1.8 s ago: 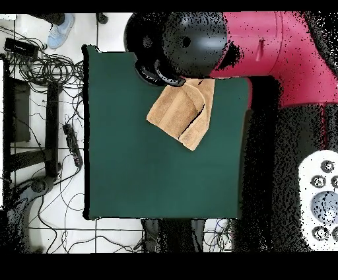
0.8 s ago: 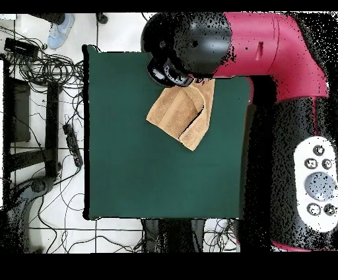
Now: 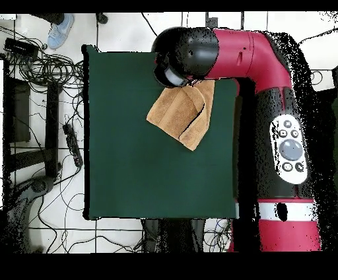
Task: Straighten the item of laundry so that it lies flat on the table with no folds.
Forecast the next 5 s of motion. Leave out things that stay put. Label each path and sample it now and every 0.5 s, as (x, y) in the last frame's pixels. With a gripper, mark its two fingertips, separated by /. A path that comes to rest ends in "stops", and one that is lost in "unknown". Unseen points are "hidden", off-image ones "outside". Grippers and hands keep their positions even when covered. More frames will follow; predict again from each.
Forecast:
gripper: (174, 64)/(185, 73) (173, 71)/(183, 79) (179, 76)/(188, 83) (188, 76)/(197, 83) (205, 76)/(213, 83) (213, 82)/(221, 89) (206, 88)/(214, 95) (197, 87)/(205, 93) (188, 88)/(197, 93) (178, 93)/(187, 97) (180, 94)/(189, 99)

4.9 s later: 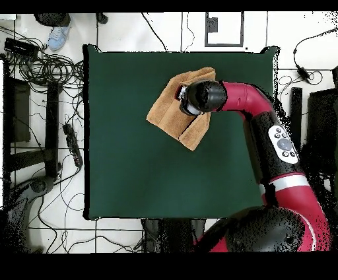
gripper: (179, 95)/(188, 99) (193, 90)/(203, 95) (203, 86)/(214, 91) (201, 85)/(212, 89) (194, 86)/(204, 91) (187, 92)/(197, 96) (183, 100)/(192, 104) (192, 95)/(202, 99) (210, 87)/(221, 91) (219, 85)/(229, 90) (215, 88)/(225, 93)

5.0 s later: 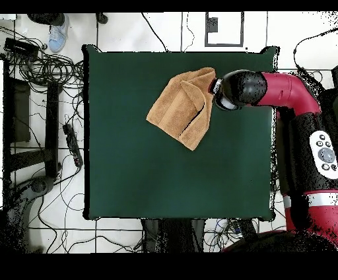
gripper: (215, 88)/(224, 93) (204, 96)/(213, 101) (199, 98)/(208, 103) (194, 100)/(203, 105) (190, 102)/(198, 107) (190, 102)/(198, 107) (190, 102)/(198, 107) (194, 101)/(200, 104) (202, 98)/(202, 98) (204, 97)/(204, 97) (210, 93)/(210, 93)

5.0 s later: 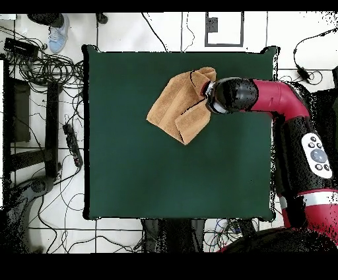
tan towel: (184, 104) (189, 97) (206, 90) (208, 91) stops
gripper: (210, 93)/(210, 93) (226, 87)/(226, 87) (245, 82)/(245, 82) (250, 86)/(250, 86) (242, 85)/(252, 89) (241, 85)/(251, 89) (230, 83)/(240, 87) (217, 84)/(227, 88) (211, 90)/(220, 96) (219, 96)/(224, 104) (223, 101)/(228, 110)

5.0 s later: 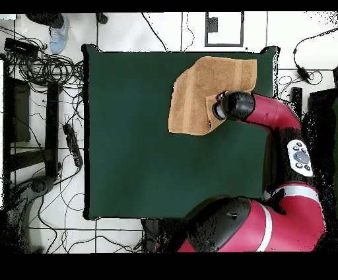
tan towel: (210, 92) (210, 92) (210, 91) (210, 92) (215, 95) (230, 101) stops
gripper: (223, 101)/(228, 110) (224, 100)/(228, 109) (226, 103)/(226, 103) (227, 104)/(227, 104) (240, 110)/(240, 110) (259, 114)/(259, 114) (259, 110)/(261, 120) (256, 111)/(258, 121) (249, 109)/(252, 118) (239, 104)/(242, 114) (239, 101)/(242, 111)

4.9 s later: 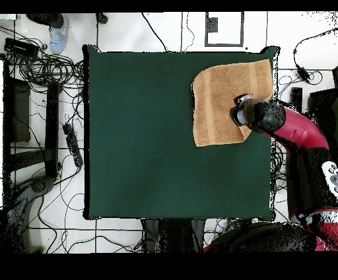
gripper: (239, 101)/(242, 111) (239, 101)/(242, 111) (236, 101)/(239, 111) (229, 106)/(232, 116) (229, 107)/(232, 116) (230, 107)/(233, 116) (230, 107)/(233, 116) (230, 107)/(233, 116) (230, 107)/(233, 116) (232, 107)/(236, 116) (249, 109)/(253, 119)

